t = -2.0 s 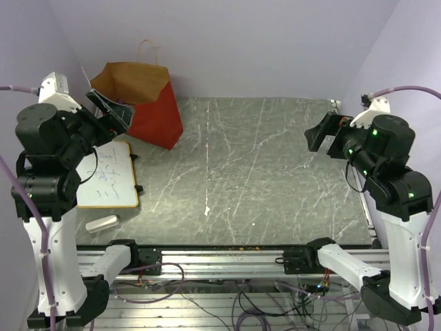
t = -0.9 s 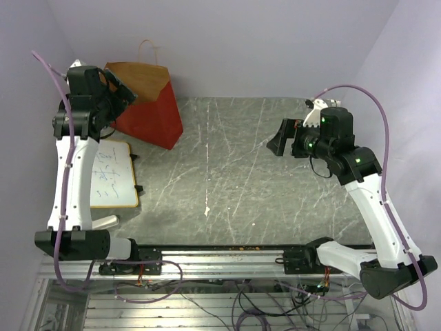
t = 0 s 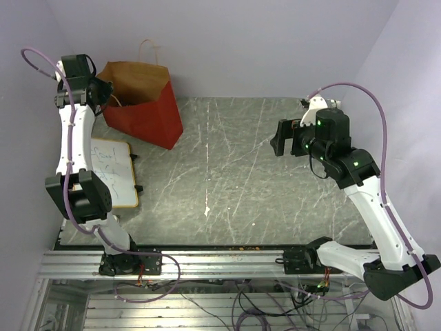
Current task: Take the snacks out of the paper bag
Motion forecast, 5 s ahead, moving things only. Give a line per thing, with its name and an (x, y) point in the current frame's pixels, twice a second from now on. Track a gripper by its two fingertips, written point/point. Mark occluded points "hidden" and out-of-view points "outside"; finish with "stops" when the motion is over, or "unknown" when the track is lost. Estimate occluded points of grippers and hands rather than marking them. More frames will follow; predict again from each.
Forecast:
red paper bag: (141, 105) (143, 103) (155, 107) (173, 115) (191, 128) (199, 139) (201, 149) (204, 152) (211, 168) stops
large red snack pouch: hidden hidden hidden hidden (201, 146) (196, 154) (190, 164) (193, 165) (207, 176) stops
purple candy packet: hidden hidden hidden hidden hidden hidden (181, 146) (183, 147) (214, 158) (219, 161) (219, 161)
robot's left gripper: (112, 91)/(112, 91) (138, 85)/(138, 85) (167, 88)/(167, 88) (214, 112)/(214, 112) (216, 145)/(216, 145) (187, 181)/(187, 181) (172, 176)/(172, 176) (168, 167)/(168, 167) (174, 144)/(174, 144) (171, 139)/(180, 134) (162, 152)/(176, 143)
robot's right gripper: (272, 141)/(298, 137) (270, 142)/(296, 138) (268, 143)/(293, 139) (265, 144)/(290, 140) (257, 142)/(281, 139) (227, 134)/(247, 129) (201, 101)/(219, 98) (216, 99)/(216, 99) (236, 126)/(237, 125) (244, 140)/(245, 140) (245, 143)/(247, 143)

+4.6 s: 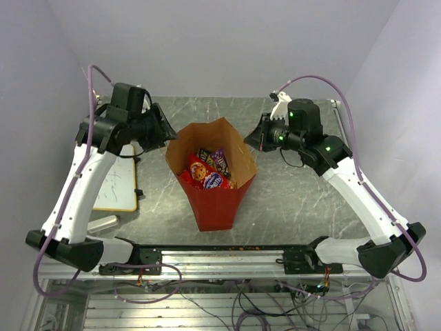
red paper bag: (212, 170) (212, 170) (202, 160) (181, 137) (188, 144) (195, 151) (196, 151) (197, 153) stops
large red snack pouch: (207, 177) (207, 177) (197, 165) (174, 140) (184, 143) (190, 149) (190, 152) stops
purple candy packet: (219, 161) (219, 161) (212, 153) (196, 135) (202, 139) (207, 142) (208, 142) (209, 143) hidden hidden hidden
robot's left gripper: (165, 144)/(178, 136) (165, 151)/(174, 145) (170, 122)/(170, 122) (169, 91)/(169, 91) (204, 101)/(204, 101) (213, 124)/(213, 124) stops
robot's right gripper: (244, 140)/(246, 140) (245, 141)/(247, 140) (238, 134)/(239, 134) (213, 140)/(215, 139) (217, 168)/(219, 168) (223, 184)/(224, 183) (233, 174)/(250, 166) (222, 145)/(244, 137) (200, 143)/(219, 139) (189, 143)/(207, 138) (184, 138)/(202, 133)

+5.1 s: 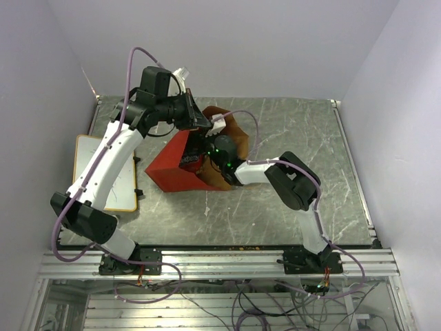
red paper bag: (199, 153) (197, 150) (194, 153) (193, 154) (194, 155) (193, 153) (196, 157) (200, 163) (201, 166) (204, 173) (203, 174)
large red snack pouch: (192, 153) (192, 151) (198, 147) (214, 141) (253, 123) (274, 126) (284, 137) (290, 137) stops
yellow candy packet: hidden hidden hidden (196, 154) (195, 151) (193, 150) (193, 151) (195, 170) (196, 180) hidden hidden
robot's left gripper: (211, 125)/(211, 125) (204, 122)/(204, 122) (195, 116)/(195, 116) (191, 116)/(191, 116) (190, 118)/(190, 118) (187, 118)/(187, 118) (194, 125)/(194, 125) (214, 156)/(214, 156) (213, 166)/(213, 166) (232, 176)/(232, 176) (224, 173)/(224, 173)
robot's right gripper: (184, 136)/(200, 131) (190, 135)/(191, 134) (198, 130)/(198, 130) (215, 123)/(216, 122) (262, 93)/(263, 93) (290, 111)/(291, 111) (303, 126)/(305, 127) (311, 136)/(328, 146) (272, 137)/(290, 142) (253, 176)/(264, 174) (224, 201)/(231, 195)

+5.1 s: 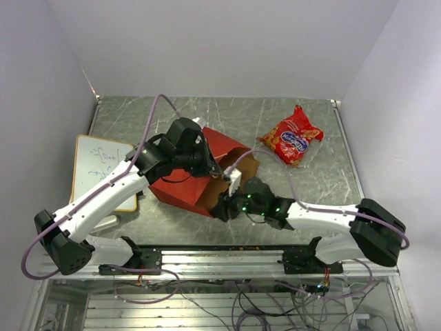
red paper bag: (203, 173) (196, 174) (195, 175) (194, 174) (192, 174) (190, 172) (189, 172) (191, 172) stops
yellow candy packet: hidden (192, 183) (191, 183) (191, 183) hidden hidden (192, 182) (223, 181) (269, 167) (300, 183) (301, 184)
robot's left gripper: (221, 171)/(221, 171) (203, 167)/(203, 167) (203, 165)/(203, 165) (203, 163)/(203, 163) (200, 162)/(200, 162) (193, 156)/(193, 156) (193, 153)/(193, 153) (197, 150)/(197, 150) (199, 150)/(199, 150) (202, 145)/(202, 145) (201, 145)/(201, 145)
robot's right gripper: (210, 211)/(216, 204) (197, 208)/(205, 196) (209, 197)/(210, 180) (197, 196)/(193, 181) (190, 189)/(187, 177) (187, 184)/(187, 182) (195, 180)/(195, 178) (224, 175)/(225, 173) (274, 160)/(276, 160) (303, 175)/(306, 175) (297, 179)/(300, 178)

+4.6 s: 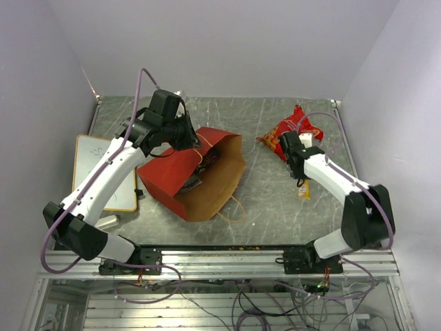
robot's right gripper: (305, 176)/(307, 177) (293, 177)/(299, 177) (276, 175)/(293, 177) (238, 179)/(249, 167) (216, 192)/(216, 173) (205, 177)/(202, 162) (204, 177)/(199, 163) (200, 172)/(196, 160) (199, 169)/(198, 166) (203, 168)/(203, 167) (207, 177)/(207, 176)

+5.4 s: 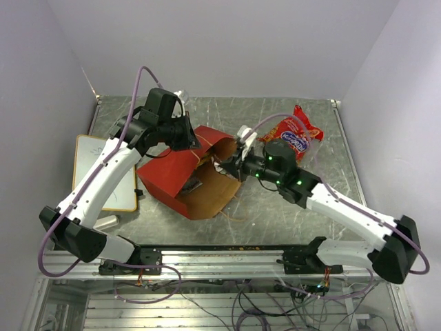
purple candy packet: (223, 169) (254, 173) (286, 177) (309, 180) (309, 180) (308, 179) (308, 179) (308, 179) hidden (308, 179) hidden
robot's right gripper: (219, 164)/(219, 163) (275, 149)/(275, 149) (309, 163)/(310, 163) (309, 172)/(309, 172) (302, 170)/(313, 171) (267, 168)/(279, 167) (218, 195)/(223, 176) (202, 186)/(201, 167) (196, 175)/(194, 160) (196, 170)/(194, 156) (194, 161)/(194, 159)

